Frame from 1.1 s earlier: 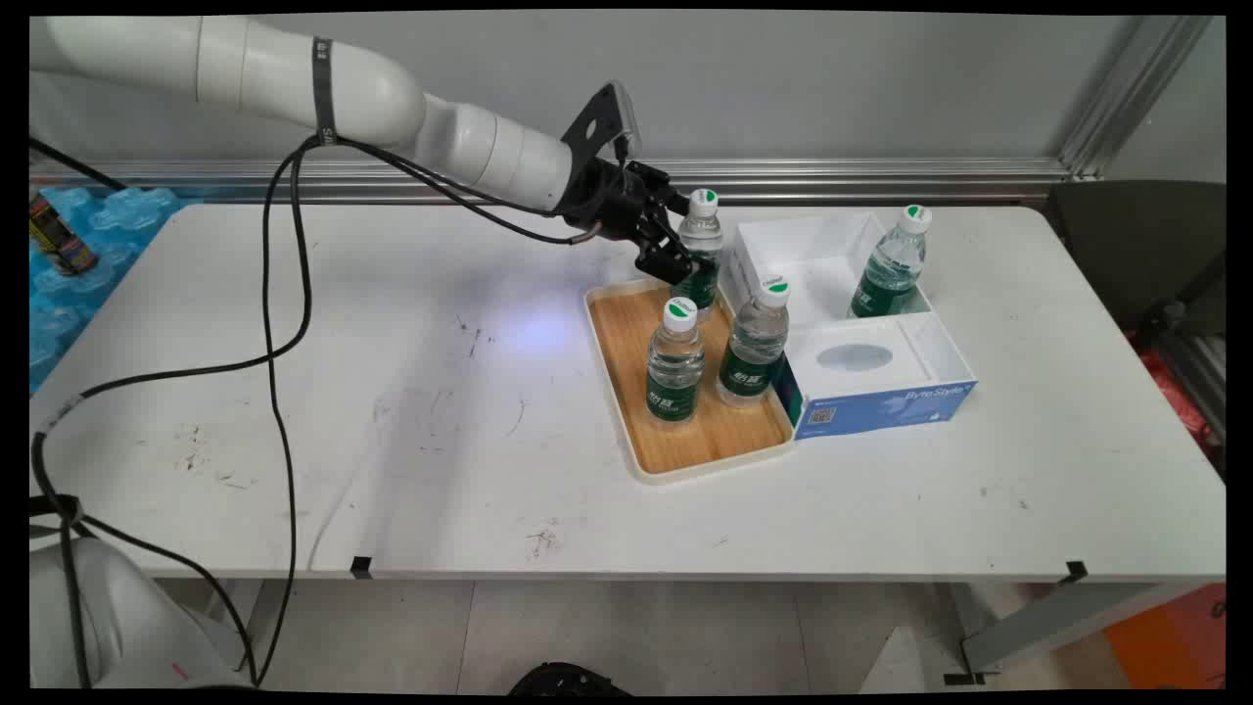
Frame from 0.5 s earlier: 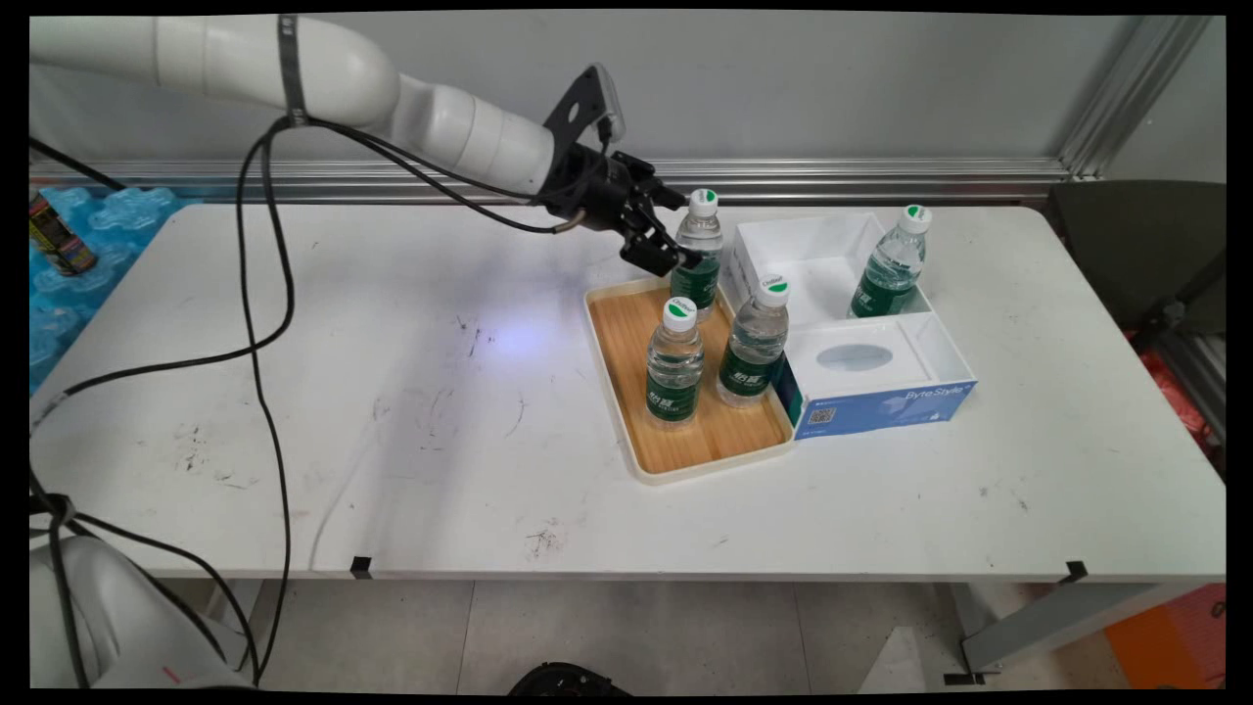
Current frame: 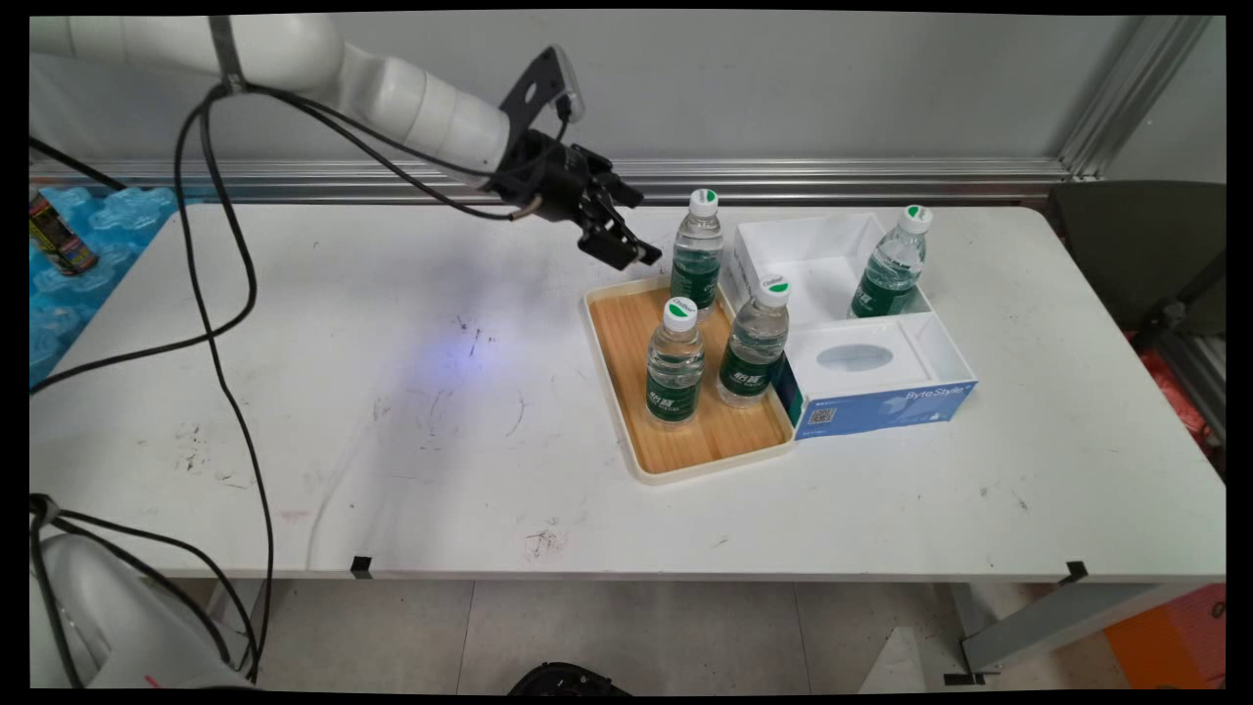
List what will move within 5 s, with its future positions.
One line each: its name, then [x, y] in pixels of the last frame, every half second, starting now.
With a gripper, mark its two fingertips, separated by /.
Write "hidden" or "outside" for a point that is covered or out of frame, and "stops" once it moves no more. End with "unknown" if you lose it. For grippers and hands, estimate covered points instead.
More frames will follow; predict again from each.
black two-finger gripper: [656, 257]/[640, 198] [684, 206]/[664, 151] [751, 167]/[727, 110] [829, 175]/[803, 118] [885, 206]/[859, 149] [897, 225]/[873, 169] [910, 244]/[887, 188] [918, 259]/[896, 203] [920, 268]/[899, 212] [922, 267]/[902, 219] [924, 267]/[906, 225]

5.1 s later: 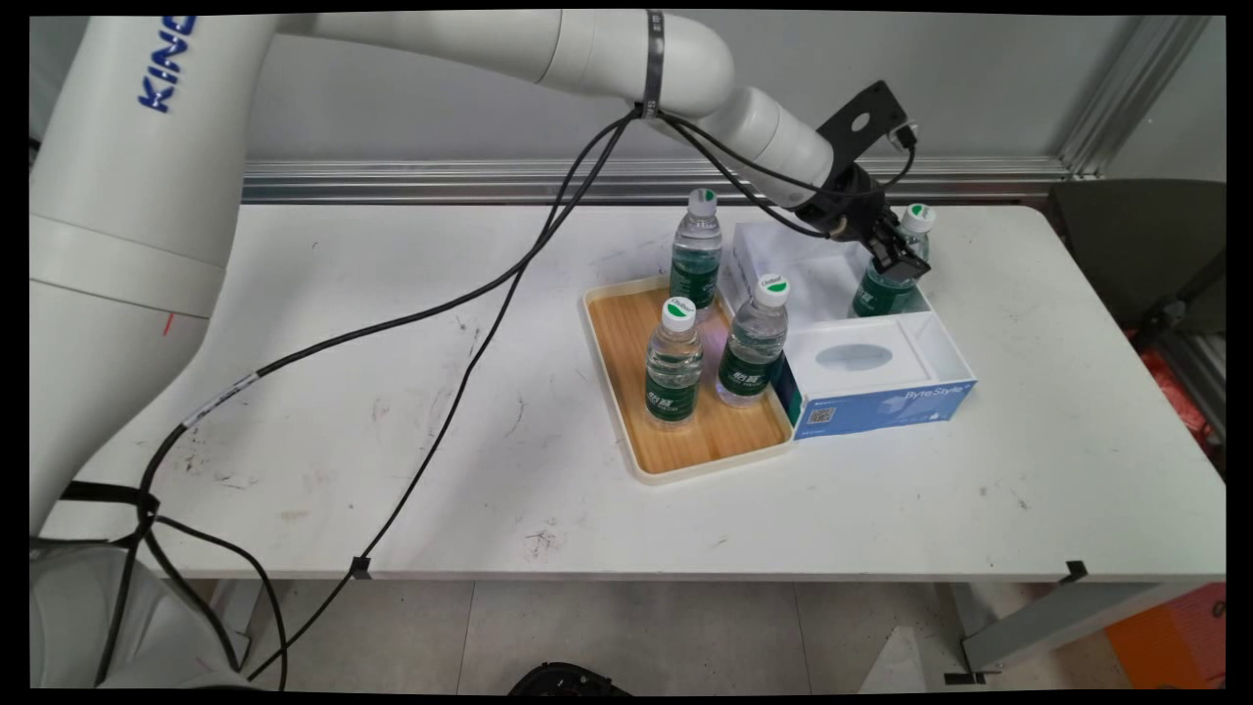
green-label water bottle: [891, 272] [885, 232] [875, 191] [841, 158] [790, 177] [734, 212] [677, 239] [638, 254] [630, 262] stops
black two-finger gripper: [924, 266]/[906, 227] [920, 223]/[901, 186] [913, 178]/[894, 143] [881, 141]/[863, 107] [828, 159]/[813, 124] [768, 197]/[755, 160] [708, 231]/[697, 192] [666, 250]/[657, 211] [656, 256]/[647, 219] [655, 260]/[645, 223] [652, 267]/[643, 226]

